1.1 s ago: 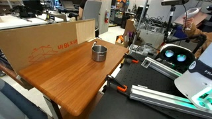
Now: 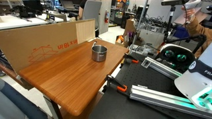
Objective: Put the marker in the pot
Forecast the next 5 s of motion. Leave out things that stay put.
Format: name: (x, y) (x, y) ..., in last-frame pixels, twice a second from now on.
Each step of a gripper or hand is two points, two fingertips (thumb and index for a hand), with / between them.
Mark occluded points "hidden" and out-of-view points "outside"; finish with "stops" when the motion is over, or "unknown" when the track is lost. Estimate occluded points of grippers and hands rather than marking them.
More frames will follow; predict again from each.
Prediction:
human hand: (186, 8)/(182, 9) (180, 17)/(176, 19) (174, 27)/(170, 29) (173, 37)/(170, 37) outside outside outside outside outside outside outside
gripper: outside (131, 1)/outside (120, 10)/(106, 3) (106, 19)/(92, 14) (103, 29)/(90, 26) (101, 34)/(90, 33) (100, 39)/(89, 38) (99, 41)/(89, 41) (100, 42)/(90, 42) (97, 42)/(91, 42) (95, 42)/(93, 42)

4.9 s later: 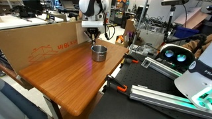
white marker with black cap: (93, 45) (90, 41) (93, 39) (98, 37) (102, 36) (102, 39) (102, 43) (100, 46) (98, 47) stops
human hand: outside outside outside outside (188, 32)/(182, 33) (190, 32)/(183, 33) (190, 37)/(183, 39) (190, 39)/(183, 41) (189, 36)/(182, 38) (187, 31)/(181, 32) (186, 26)/(180, 26)
gripper: (95, 42)/(93, 42) (92, 41)/(90, 41) (91, 31)/(89, 31) (98, 28)/(96, 28) (101, 31)/(99, 31) (99, 32)/(97, 32) (98, 36)/(96, 37) (97, 40)/(94, 41) (98, 41)/(92, 42) (101, 38)/(89, 39) (103, 30)/(90, 28)

